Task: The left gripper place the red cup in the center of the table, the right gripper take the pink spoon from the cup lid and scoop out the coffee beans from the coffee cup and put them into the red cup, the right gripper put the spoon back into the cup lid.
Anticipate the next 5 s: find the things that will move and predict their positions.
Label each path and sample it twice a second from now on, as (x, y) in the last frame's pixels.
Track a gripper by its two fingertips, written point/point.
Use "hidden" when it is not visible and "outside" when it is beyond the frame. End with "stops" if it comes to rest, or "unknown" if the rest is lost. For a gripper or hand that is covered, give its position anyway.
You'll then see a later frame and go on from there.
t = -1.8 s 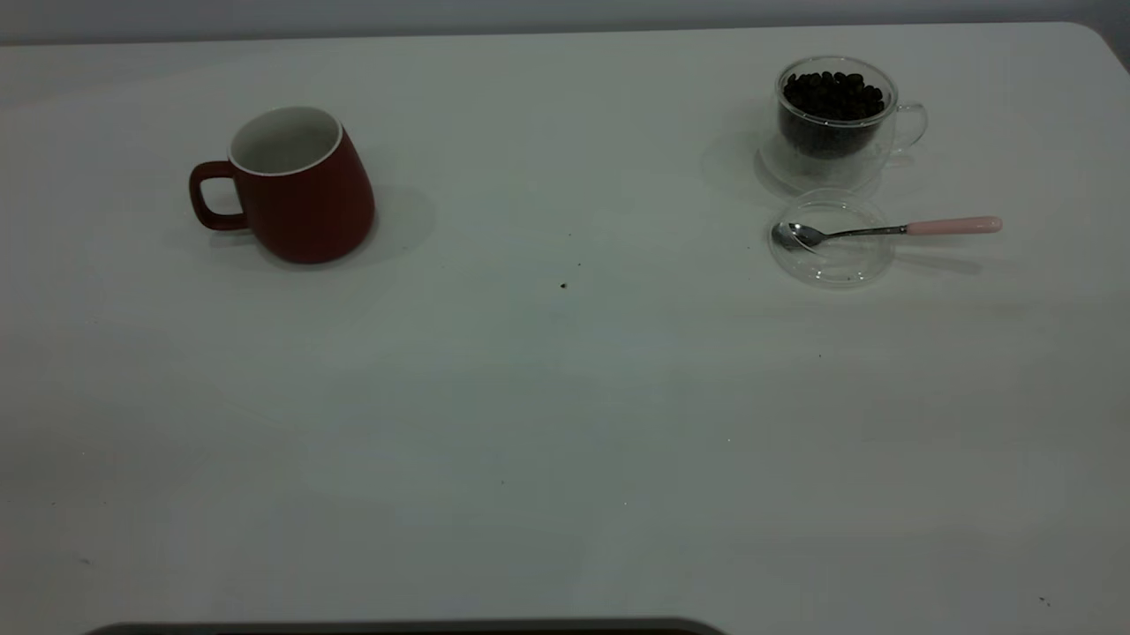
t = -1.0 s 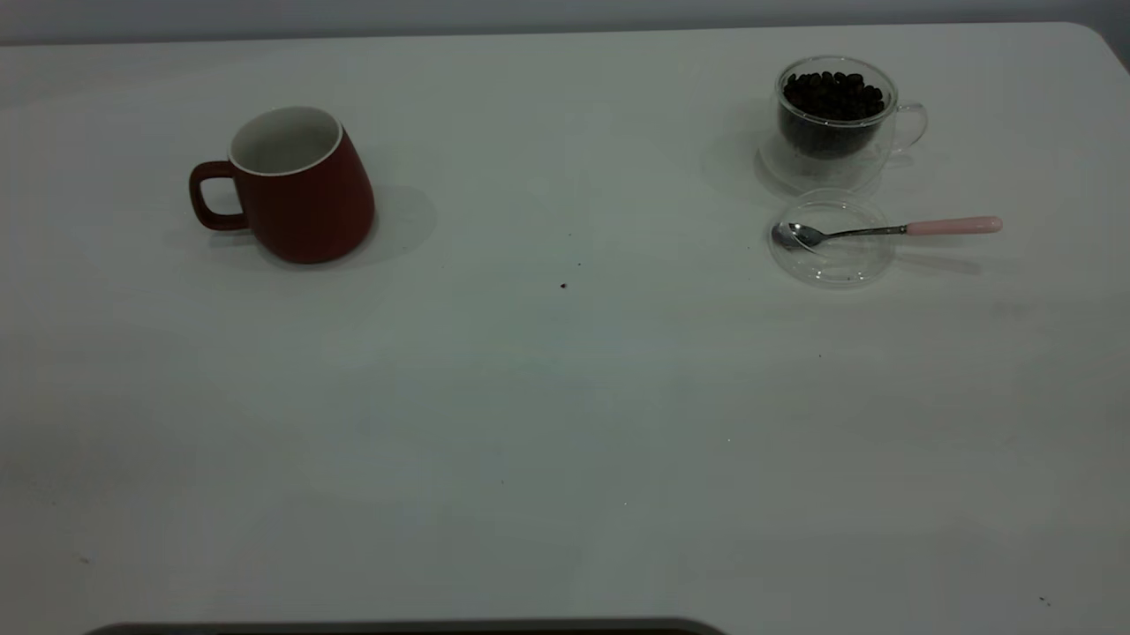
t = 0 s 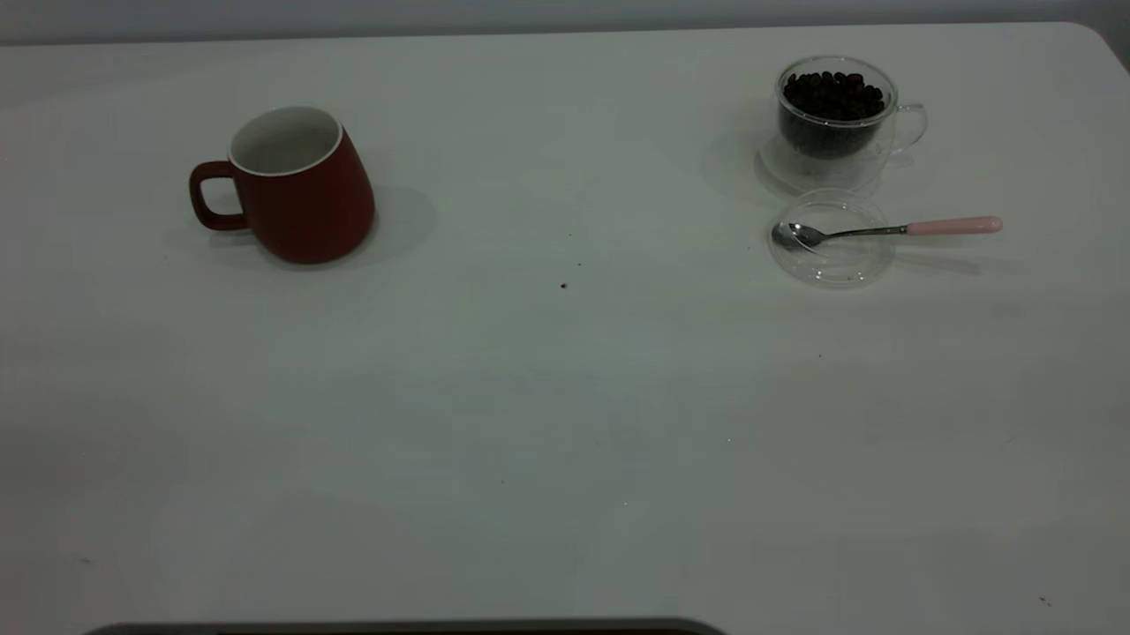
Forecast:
red cup: (295, 185) (295, 185) (295, 185) (295, 185) (295, 185) (346, 184) (411, 187) (447, 192) (471, 196) stops
robot's left gripper: outside outside outside (53, 130)/(92, 165) (196, 141)/(198, 189) (265, 168)/(260, 218) (380, 162)/(373, 215) (410, 157)/(407, 208) (391, 40)/(398, 90) outside outside

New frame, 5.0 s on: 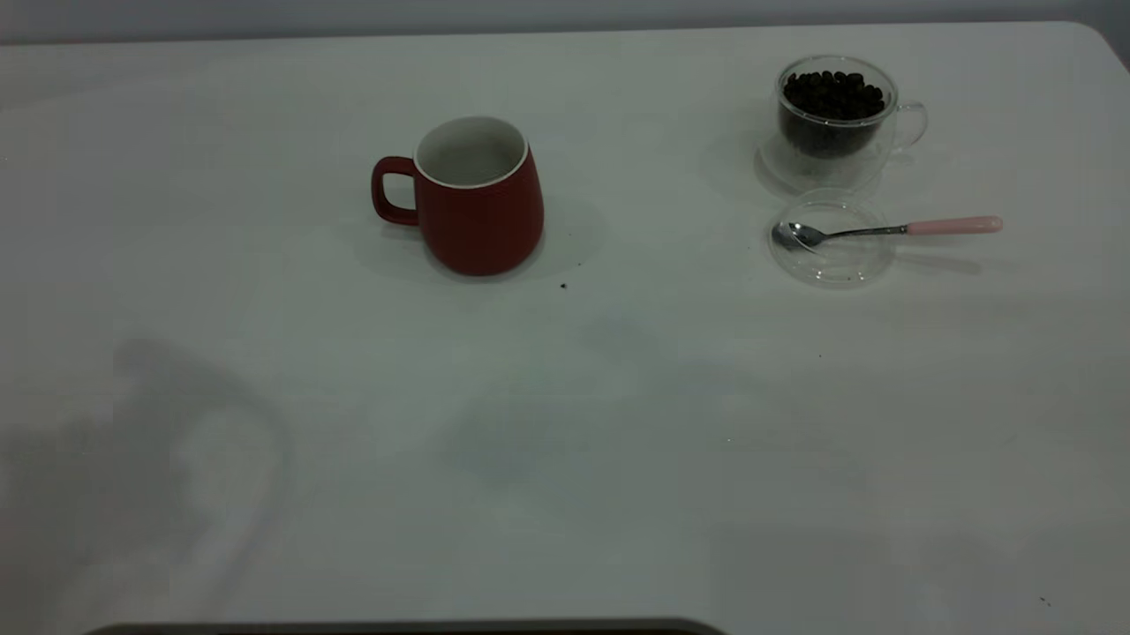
robot's right gripper: outside outside outside outside outside outside outside outside outside (1073, 40)/outside (1052, 167)/(1088, 213)

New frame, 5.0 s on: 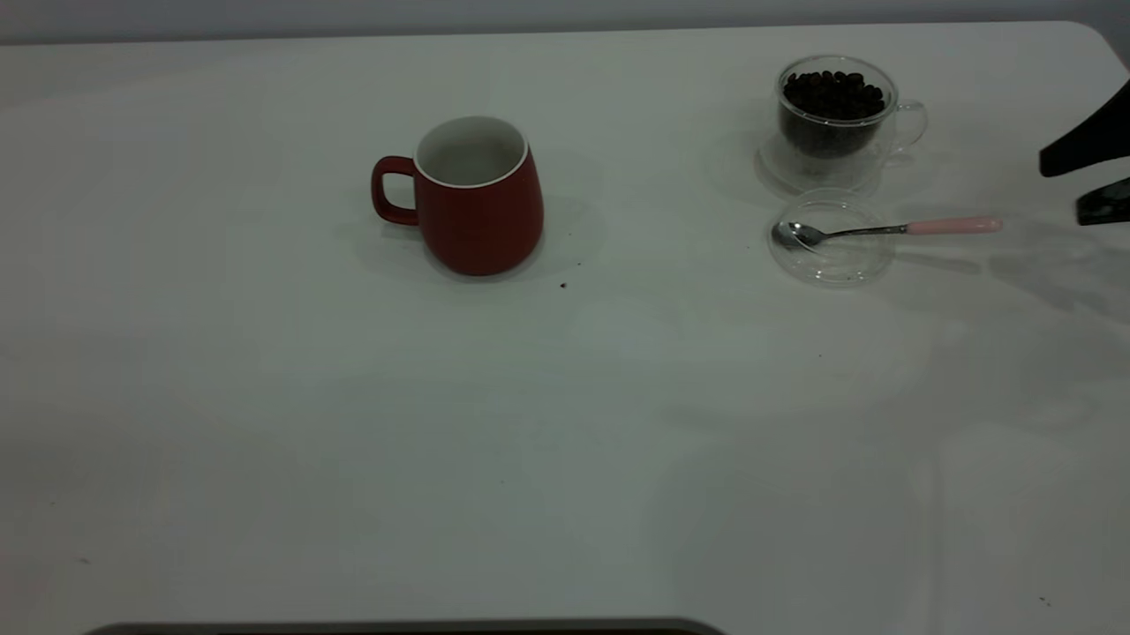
pink-handled spoon: (890, 229) (890, 229) (890, 229) (890, 229) (890, 229) (888, 228) (907, 202) (936, 116) (937, 50) (937, 61) (936, 72)
robot's right gripper: (1052, 167)/(1088, 213) (1000, 195)/(1020, 244) (972, 196)/(989, 243) (941, 206)/(961, 252) (934, 197)/(950, 245) (938, 213)/(947, 241) (956, 212)/(959, 220) (1019, 79)/(1022, 88) (988, 23)/(993, 30) (965, 72)/(970, 80) (980, 64)/(984, 73)

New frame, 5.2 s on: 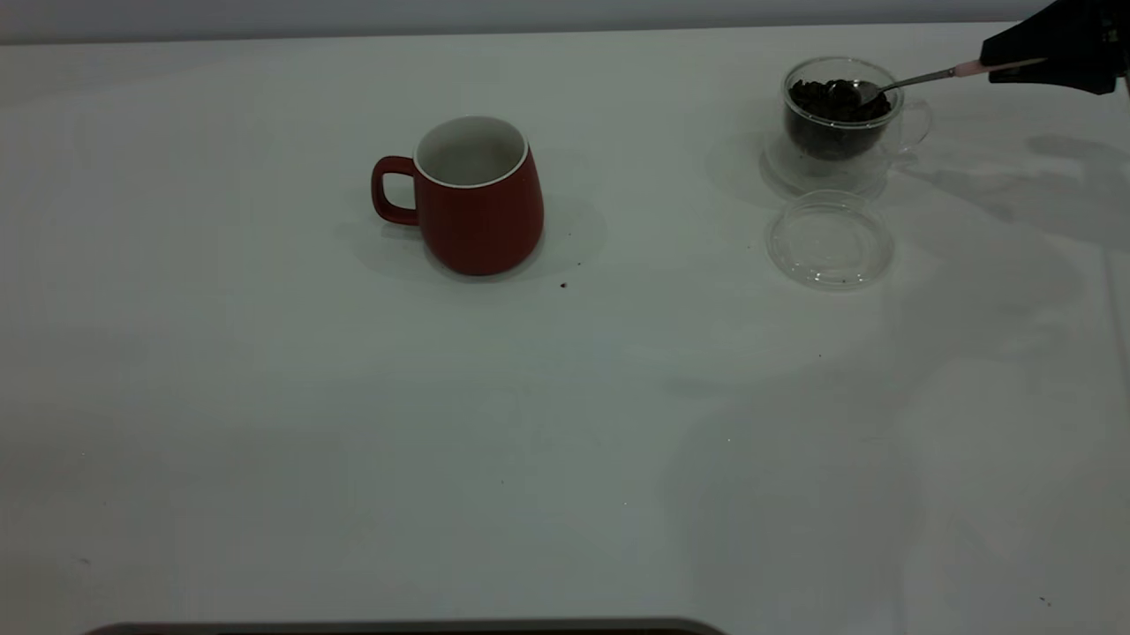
pink-handled spoon: (936, 76) (931, 54) (925, 32) (843, 44) (710, 78) (576, 113) (693, 99) (868, 79) (932, 192) (912, 206) (907, 228)
robot's right gripper: (991, 61)/(994, 70) (1020, 45)/(1022, 56) (1047, 30)/(1048, 42) (845, 10)/(846, 23) (667, 44)/(671, 56) (606, 90)/(612, 97) (599, 6)/(605, 7) (961, 31)/(967, 34) (994, 174)/(1001, 179) (963, 190)/(969, 194) (953, 200)/(969, 212)

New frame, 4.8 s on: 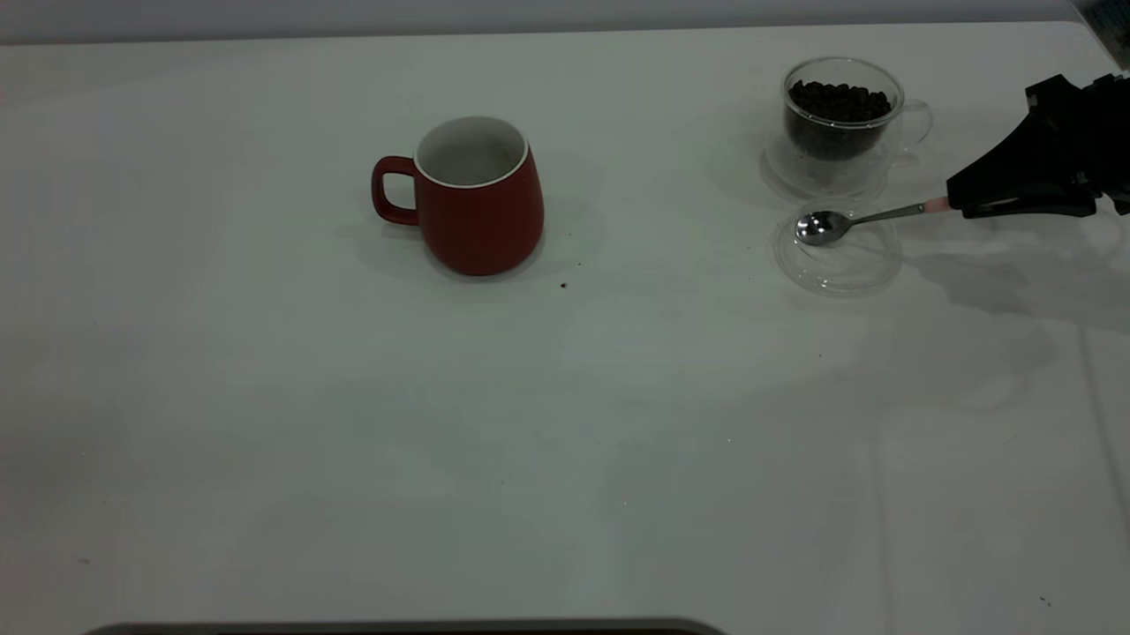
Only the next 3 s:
pink-handled spoon: (906, 212) (910, 262) (939, 280) (950, 288) stops
robot's right gripper: (957, 197)/(965, 204) (948, 198)/(983, 223) (976, 108)/(1017, 135) outside outside outside outside

